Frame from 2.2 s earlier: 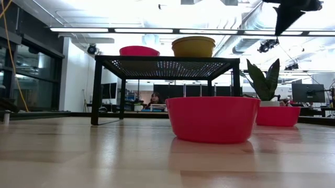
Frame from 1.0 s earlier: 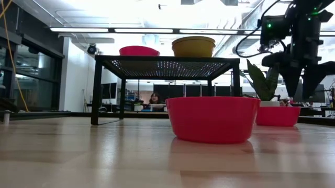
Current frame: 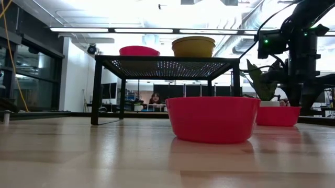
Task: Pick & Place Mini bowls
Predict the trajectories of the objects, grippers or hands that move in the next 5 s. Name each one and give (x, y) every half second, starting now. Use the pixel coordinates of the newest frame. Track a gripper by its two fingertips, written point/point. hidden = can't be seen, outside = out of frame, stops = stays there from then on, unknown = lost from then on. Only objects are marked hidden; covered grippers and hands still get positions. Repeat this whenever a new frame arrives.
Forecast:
pink bowl: (277, 116) (283, 115) (280, 89) (256, 38) (221, 16) (186, 16) (159, 18) (147, 22) (142, 28) (141, 35) (141, 41)
robot's right gripper: (297, 113)/(304, 114) (300, 113)/(301, 113) (302, 89)/(302, 89) (268, 31)/(268, 31) (229, 19)/(229, 19) (196, 23)/(196, 23) (170, 24)/(170, 24) (157, 33)/(157, 33) (155, 39)/(155, 39) (154, 40)/(154, 40) (152, 49)/(152, 49)

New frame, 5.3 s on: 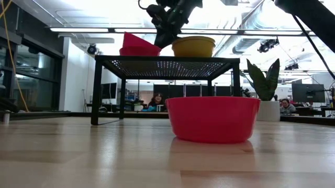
robot's right gripper: (154, 50)/(154, 50) (154, 51)/(155, 51) (152, 47)/(156, 51) (161, 19)/(164, 25) (196, 14)/(196, 14) outside (293, 18)/(293, 18) outside outside outside outside

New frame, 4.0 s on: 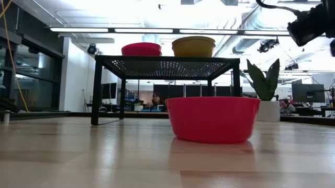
yellow bowl: hidden hidden hidden hidden hidden (329, 56) (280, 14) hidden hidden (193, 15) (193, 25)
robot's right gripper: outside outside outside outside outside outside (296, 7)/(296, 7) outside (217, 0)/(217, 0) (204, 24)/(204, 24) (207, 32)/(207, 32)

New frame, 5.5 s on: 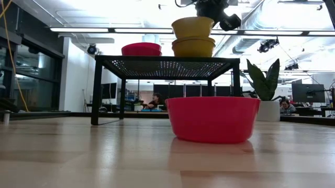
yellow bowl: (193, 30) (193, 32) (193, 34) (193, 35) (193, 36) (194, 38) (192, 40) (190, 42) stops
robot's right gripper: (206, 32)/(206, 32) (206, 32)/(206, 32) (208, 33)/(208, 33) (208, 33)/(208, 33) (208, 33)/(208, 33) (208, 33)/(208, 33) (206, 43)/(206, 43) (204, 43)/(204, 43) (203, 42)/(204, 42) (203, 43)/(204, 43) (198, 40)/(203, 43)

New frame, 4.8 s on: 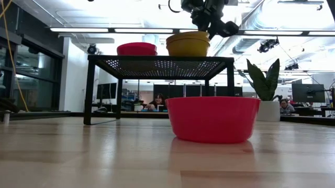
robot's right gripper: (200, 43)/(204, 45) (203, 29)/(206, 32) (209, 20)/(209, 21) (196, 21)/(196, 21) (190, 29)/(190, 29) (192, 34)/(192, 34) (190, 40)/(190, 40) (186, 25)/(186, 25) (188, 29)/(188, 29) (211, 10)/(211, 10) (239, 6)/(239, 6)

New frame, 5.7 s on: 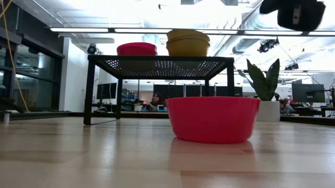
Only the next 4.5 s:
pink bowl: (213, 119) (213, 119) (213, 119) (213, 119) (217, 118) (220, 106) (196, 51) (175, 1) (164, 2) (164, 0)
robot's right gripper: (261, 12)/(261, 12) (276, 65)/(277, 65) (246, 77)/(259, 84) (249, 97)/(263, 105) (247, 111)/(261, 118) (254, 117)/(254, 118) (222, 71)/(222, 71) (198, 10)/(198, 10) (183, 6)/(183, 6) outside

